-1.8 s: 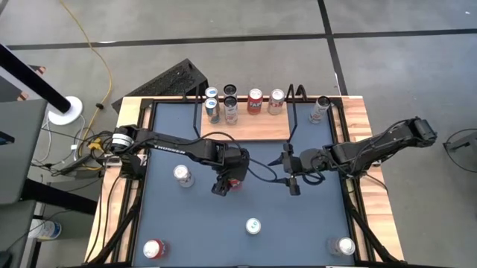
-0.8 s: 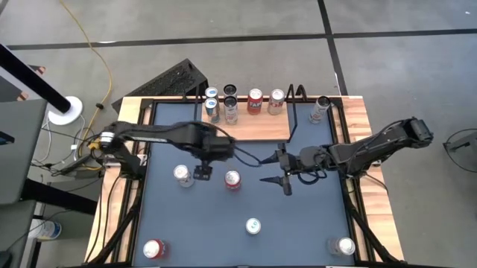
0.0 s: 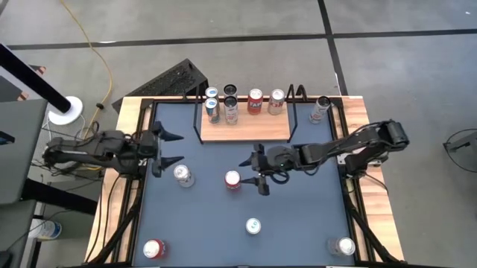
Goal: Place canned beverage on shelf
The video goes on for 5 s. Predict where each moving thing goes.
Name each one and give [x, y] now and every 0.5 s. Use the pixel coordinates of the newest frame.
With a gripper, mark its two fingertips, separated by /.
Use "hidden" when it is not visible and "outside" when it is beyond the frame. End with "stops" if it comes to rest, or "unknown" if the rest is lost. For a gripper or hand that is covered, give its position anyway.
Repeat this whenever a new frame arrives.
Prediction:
red soda can: [233, 181] [233, 181] [233, 181] [233, 181] [233, 181] [237, 170] [245, 153] [253, 135] [255, 122] stops
robot's left gripper: [184, 137]/[185, 156] [177, 140]/[177, 158] [179, 141]/[179, 159] [179, 141]/[179, 159] [181, 144]/[182, 160] [181, 145]/[182, 161] [182, 149]/[183, 165] stops
robot's right gripper: [241, 181]/[240, 167] [232, 184]/[231, 170] [232, 184]/[231, 170] [231, 185]/[231, 171] [231, 185]/[231, 172] [232, 183]/[231, 173] [239, 169]/[239, 159] [251, 134]/[252, 125] [252, 118]/[254, 110] [251, 119]/[254, 109] [253, 114]/[259, 102]

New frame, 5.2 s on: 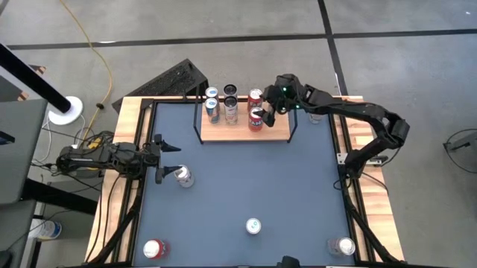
robot's left gripper: [182, 150]/[183, 166] [182, 150]/[183, 166] [182, 150]/[183, 166] [181, 150]/[183, 166] [181, 150]/[183, 166] [182, 153]/[182, 168] [181, 148]/[183, 161] [181, 149]/[180, 163] [179, 155]/[172, 172] [190, 150]/[188, 167] [177, 153]/[181, 167]
robot's right gripper: [253, 112]/[259, 98] [251, 134]/[253, 119] [260, 129]/[260, 129] [258, 123]/[258, 123] [258, 124]/[258, 124] [282, 171]/[282, 171] [307, 215]/[307, 215] [294, 224]/[294, 224] [288, 216]/[288, 216] [279, 200]/[279, 200] [283, 177]/[283, 177]

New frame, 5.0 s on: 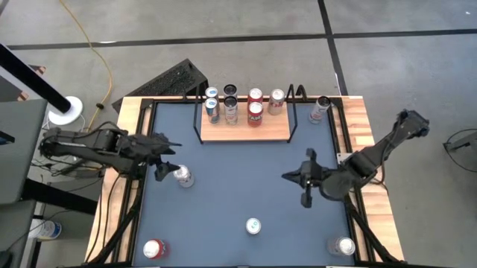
silver soda can: [183, 176] [183, 176] [183, 176] [183, 176] [184, 176] [184, 176] [185, 176] [186, 175] [191, 175] [204, 171] [229, 161]
robot's left gripper: [177, 153]/[181, 167] [182, 152]/[186, 166] [184, 160]/[189, 175] [185, 162]/[190, 177] [186, 159]/[190, 176] [182, 165]/[187, 180] [184, 166]/[187, 180] [184, 167]/[187, 179] [188, 165]/[191, 178] [200, 165]/[203, 178] [230, 152]/[231, 166]
robot's right gripper: [283, 177]/[283, 177] [279, 178]/[279, 178] [279, 181]/[279, 181] [279, 181]/[279, 181] [278, 179]/[278, 179] [278, 179]/[278, 179] [278, 179]/[278, 179] [278, 181]/[278, 181] [276, 181]/[276, 181] [270, 175]/[270, 175] [277, 170]/[277, 170]

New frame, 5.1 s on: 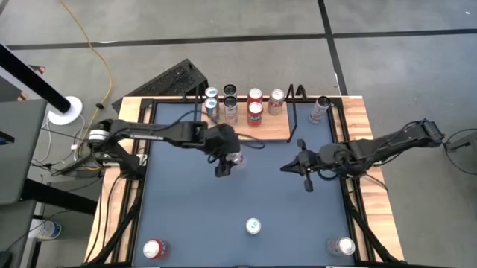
silver soda can: [236, 159] [247, 150] [247, 161] [244, 165] stops
robot's left gripper: [236, 148]/[237, 163] [249, 139]/[249, 154] [247, 152]/[246, 165] [245, 155]/[244, 170] [244, 153]/[243, 170] [239, 146]/[239, 163] [225, 139]/[226, 157] [208, 138]/[208, 157] [192, 140]/[192, 158] [191, 145]/[190, 162] [192, 149]/[192, 166]
robot's right gripper: [281, 170]/[281, 170] [284, 171]/[284, 171] [280, 160]/[280, 160] [279, 157]/[279, 157] [279, 157]/[279, 157] [279, 157]/[279, 157] [278, 157]/[278, 157] [269, 156]/[269, 156] [259, 154]/[259, 152] [254, 159]/[254, 148] [246, 159]/[246, 145]

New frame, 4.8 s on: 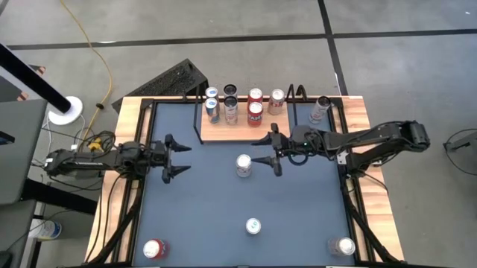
silver soda can: [244, 165] [244, 165] [244, 165] [244, 165] [244, 165] [244, 165] [244, 165] [248, 161] [259, 154] [264, 148] [266, 141]
robot's right gripper: [252, 159]/[251, 145] [245, 161]/[244, 146] [248, 163]/[247, 149] [242, 163]/[243, 149] [241, 165]/[243, 147] [239, 168]/[242, 150] [241, 168]/[244, 152] [243, 163]/[246, 152] [258, 155]/[260, 143] [263, 146]/[267, 135] [263, 142]/[268, 131]

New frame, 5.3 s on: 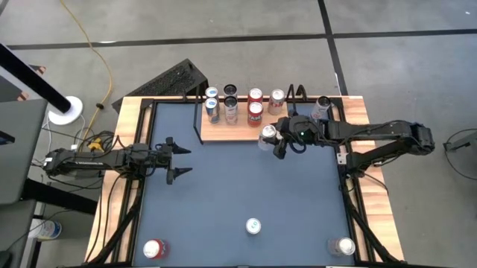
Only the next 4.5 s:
silver soda can: [268, 137] [272, 128] [274, 123] [275, 121] [274, 121] [274, 121] [274, 121] [274, 121] hidden hidden
robot's right gripper: [265, 136]/[270, 126] [269, 127]/[275, 117] [271, 121]/[278, 112] [272, 118]/[279, 109] [268, 119]/[275, 111] [269, 119]/[277, 111] [268, 122]/[279, 110] [267, 119]/[279, 105] [270, 131]/[272, 127] [268, 130]/[268, 130]

